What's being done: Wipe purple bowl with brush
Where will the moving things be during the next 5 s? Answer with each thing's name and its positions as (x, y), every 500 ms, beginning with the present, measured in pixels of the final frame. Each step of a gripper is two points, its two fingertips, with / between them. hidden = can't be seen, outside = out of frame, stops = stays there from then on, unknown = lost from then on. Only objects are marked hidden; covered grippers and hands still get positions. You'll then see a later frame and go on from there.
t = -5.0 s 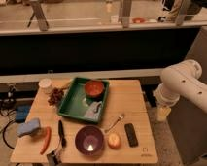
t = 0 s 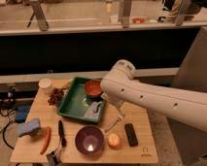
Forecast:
robot's right gripper: (122, 114)/(102, 98) (118, 112)/(97, 98) (114, 114)/(98, 104) (108, 113)/(100, 108) (104, 115)/(102, 114) (105, 118)/(98, 114) (108, 119)/(95, 113) (107, 119)/(96, 114) (98, 119)/(73, 114) (81, 116)/(54, 121) (74, 120)/(50, 130)

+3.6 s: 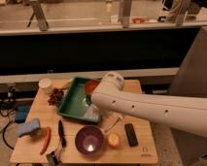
black-handled brush: (58, 145) (58, 145) (58, 145) (58, 145) (61, 144) (63, 143) (65, 143) (68, 142) (70, 141) (72, 141) (75, 140)
robot's right gripper: (108, 120)/(94, 113) (94, 118)/(69, 115) (78, 116)/(52, 123) (73, 121)/(49, 131) (73, 126)/(50, 137) (72, 134)/(49, 145) (71, 141)/(49, 151) (65, 145)/(56, 148) (60, 145)/(59, 146) (62, 140)/(61, 141) (66, 137)/(64, 138)

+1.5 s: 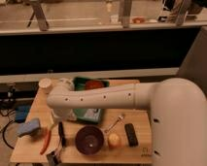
black-handled brush: (58, 145) (61, 144) (63, 143) (65, 143) (68, 142) (70, 141) (72, 141) (75, 140) (77, 139) (79, 138) (81, 137)
robot's right gripper: (73, 121)/(49, 131) (73, 126)/(50, 137) (72, 134)/(49, 145) (71, 141)/(49, 151) (65, 145)/(56, 148) (60, 145)/(59, 146) (62, 140)/(61, 141) (66, 137)/(64, 138) (73, 135)/(72, 136) (80, 135)/(78, 135) (82, 135)/(81, 136)

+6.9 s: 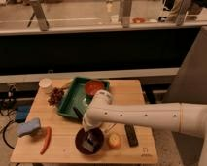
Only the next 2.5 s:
black-handled brush: (85, 131) (86, 130) (90, 126) (79, 125) (73, 131) (81, 135)
purple bowl: (90, 140) (90, 141) (90, 140) (89, 140) (83, 140) (81, 148)
robot's right gripper: (88, 130)/(86, 130) (89, 128)/(88, 129) (93, 125)/(92, 126) (81, 123)/(80, 124) (75, 130)/(73, 131) (85, 134)/(83, 135)

